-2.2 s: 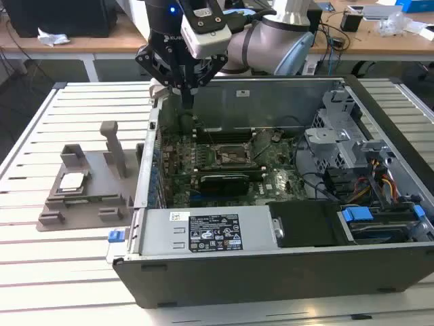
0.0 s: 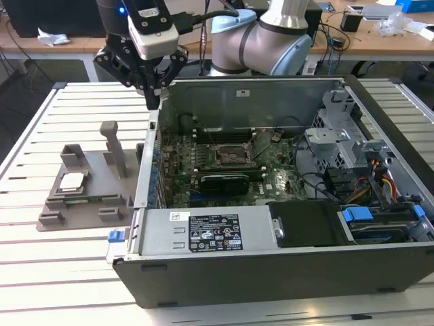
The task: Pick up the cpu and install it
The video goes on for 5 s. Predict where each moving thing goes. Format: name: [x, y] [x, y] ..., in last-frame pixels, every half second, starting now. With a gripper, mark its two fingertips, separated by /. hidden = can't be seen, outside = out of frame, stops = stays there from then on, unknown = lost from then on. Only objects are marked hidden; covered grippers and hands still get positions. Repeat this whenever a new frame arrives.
gripper: [156, 107]/[156, 107] [149, 108]/[149, 108] [144, 108]/[144, 108] [137, 108]/[137, 108] [131, 108]/[131, 108] [124, 108]/[124, 108] [114, 108]/[114, 108] [104, 108]/[103, 108] [96, 109]/[96, 109] [87, 109]/[87, 109] [81, 109]/[81, 109]

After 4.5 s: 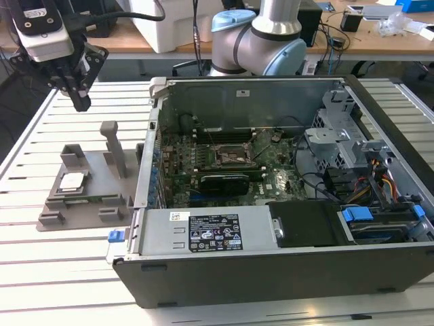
gripper: [87, 109]/[87, 109] [81, 109]/[81, 109] [75, 109]/[75, 109] [71, 109]/[71, 109] [66, 109]/[65, 109] [61, 109]/[61, 109] [56, 110]/[56, 109] [50, 110]/[50, 110] [41, 110]/[41, 110] [33, 110]/[33, 110] [27, 110]/[26, 110]

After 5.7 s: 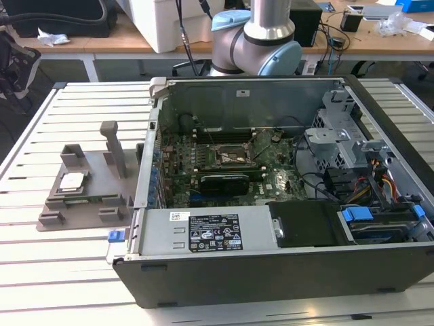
gripper: [27, 110]/[26, 110] [27, 110]/[26, 110] [33, 111]/[20, 110] [40, 109]/[12, 109] [43, 108]/[7, 108] [42, 109]/[5, 110] [43, 109]/[6, 110] [44, 112]/[7, 113] [45, 114]/[9, 115] [46, 116]/[10, 118] [47, 118]/[11, 120]

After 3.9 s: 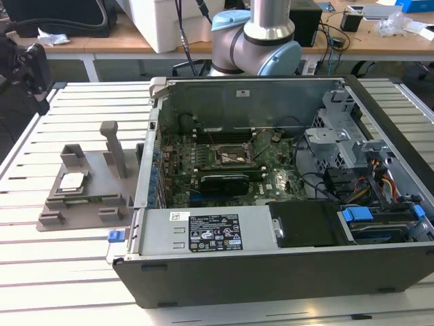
gripper: [45, 113]/[8, 115] [46, 116]/[10, 117] [47, 118]/[11, 119] [48, 120]/[12, 121] [49, 121]/[14, 123] [50, 123]/[15, 125] [51, 126]/[16, 127] [53, 129]/[18, 131] [54, 132]/[20, 134] [56, 135]/[22, 136] [57, 137]/[23, 138]

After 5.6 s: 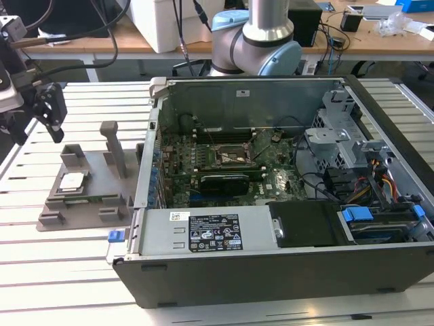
gripper: [59, 140]/[26, 142] [60, 142]/[27, 144] [61, 144]/[28, 145] [62, 146]/[30, 148] [63, 148]/[31, 150] [64, 150]/[32, 152] [65, 152]/[34, 154] [67, 155]/[35, 156] [67, 156]/[36, 158] [68, 157]/[37, 159] [69, 159]/[38, 161]

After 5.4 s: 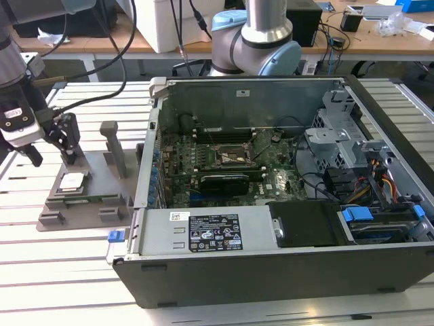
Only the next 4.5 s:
gripper: [71, 162]/[41, 164] [74, 163]/[44, 165] [77, 168]/[48, 169] [79, 172]/[50, 174] [80, 175]/[52, 177] [82, 178]/[54, 180] [83, 181]/[56, 182] stops

